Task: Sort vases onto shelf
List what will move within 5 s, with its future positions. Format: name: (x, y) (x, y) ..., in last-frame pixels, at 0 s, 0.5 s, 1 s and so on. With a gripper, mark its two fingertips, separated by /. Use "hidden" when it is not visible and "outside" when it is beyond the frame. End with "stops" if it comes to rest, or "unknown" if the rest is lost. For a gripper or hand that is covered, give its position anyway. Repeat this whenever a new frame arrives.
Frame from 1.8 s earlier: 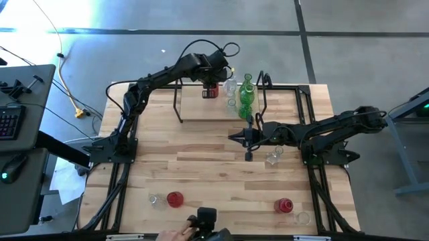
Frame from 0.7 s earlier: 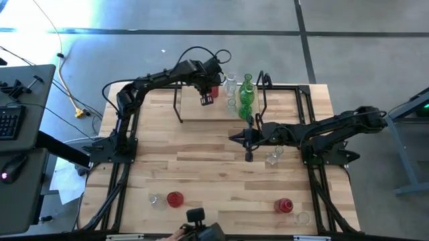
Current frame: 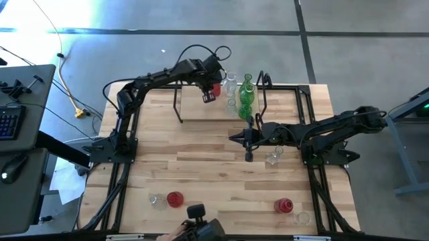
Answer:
ribbed red glass vase: (284, 206) (284, 206) (284, 206) (284, 206) (284, 206) hidden hidden hidden hidden (251, 182) (226, 151)
robot's left gripper: (210, 87)/(210, 87) (209, 85)/(209, 85) (200, 108)/(200, 108) (189, 121)/(189, 121) stops
robot's right gripper: (229, 139)/(229, 139) (229, 139)/(229, 139) (228, 138)/(228, 138) (240, 150)/(240, 150) (269, 188)/(275, 182) (283, 205)/(294, 199) (283, 208)/(293, 202) (284, 209)/(292, 203) (280, 201)/(283, 198) (258, 176)/(260, 173) (232, 147)/(233, 143)

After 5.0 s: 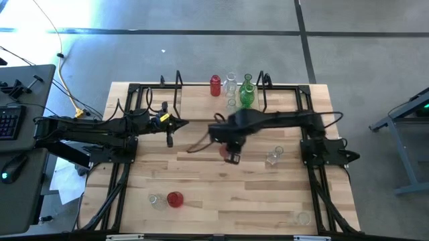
ribbed red glass vase: (226, 151) (219, 137) (218, 136) (218, 134) (218, 134) (218, 134) (218, 133) (219, 133) (219, 133) (219, 133) (214, 114)
robot's right gripper: (232, 147)/(233, 143) (223, 135)/(223, 131) (221, 134)/(221, 130) (219, 133)/(219, 127) (220, 132)/(222, 123) (222, 137)/(224, 132) (222, 140)/(223, 139) (218, 136)/(226, 129) (215, 132)/(224, 126) (215, 129)/(219, 126) (208, 115)/(211, 113)

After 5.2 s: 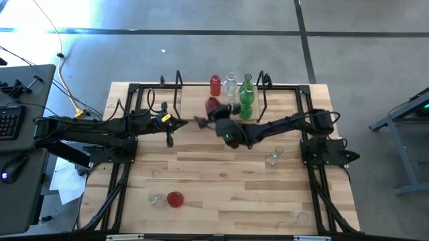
ribbed red glass vase: (212, 106) (210, 100) (213, 97) (213, 97) (212, 96) stops
robot's right gripper: (210, 100)/(213, 99) (209, 94)/(212, 93) (213, 89)/(216, 89) (212, 89)/(215, 89) (211, 88)/(214, 88) (211, 86)/(214, 86) (209, 86)/(212, 86) (205, 90)/(209, 89) (205, 90)/(211, 88) (203, 91)/(211, 88) (201, 88)/(209, 84)

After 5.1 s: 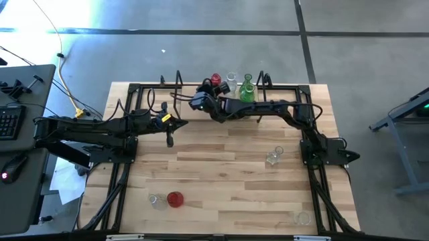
robot's left gripper: (188, 122)/(188, 122) (188, 122)/(188, 122) (188, 122)/(188, 122) (188, 122)/(188, 122) (188, 122)/(188, 122) (188, 122)/(188, 122) (188, 122)/(188, 122) (188, 122)/(188, 122) (189, 130)/(189, 130) (181, 148)/(181, 148) (177, 173)/(176, 178)
robot's right gripper: (201, 87)/(208, 83) (194, 91)/(198, 89) (198, 94)/(199, 94) (205, 91)/(205, 91) (207, 91)/(207, 91) (208, 92)/(208, 92) (212, 90)/(212, 90) (211, 101)/(211, 101) (200, 142)/(200, 142) (208, 145)/(208, 145) (219, 138)/(219, 138)

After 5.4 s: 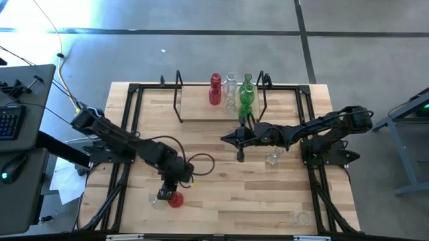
round red glass vase: (175, 199) (175, 199) (176, 194) (188, 169) (204, 143) (207, 138) stops
robot's left gripper: (177, 184)/(175, 191) (175, 190)/(173, 197) (172, 191)/(171, 192) (184, 169)/(184, 169) (203, 138)/(203, 138) (206, 132)/(206, 133) (206, 130)/(206, 133) (208, 132)/(208, 135) (208, 133)/(206, 143) (208, 129)/(208, 140) (208, 129)/(208, 140)
robot's right gripper: (221, 139)/(221, 139) (221, 139)/(221, 139) (221, 139)/(221, 139) (221, 139)/(221, 139) (226, 138)/(226, 138) (226, 138)/(226, 138) (226, 138)/(226, 138) (230, 138)/(230, 138) (232, 141)/(232, 141) (235, 146)/(235, 146) (235, 146)/(235, 146)

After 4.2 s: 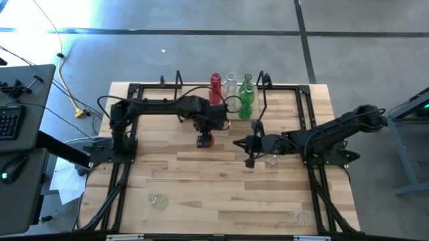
round red glass vase: (207, 139) (207, 139) (207, 139) (208, 139) (209, 133) (212, 119) (215, 110) stops
robot's left gripper: (208, 128)/(207, 139) (208, 130)/(208, 141) (208, 130)/(207, 140) (209, 131)/(207, 140) (207, 128)/(206, 135) (211, 109)/(211, 117) (212, 102)/(213, 110) stops

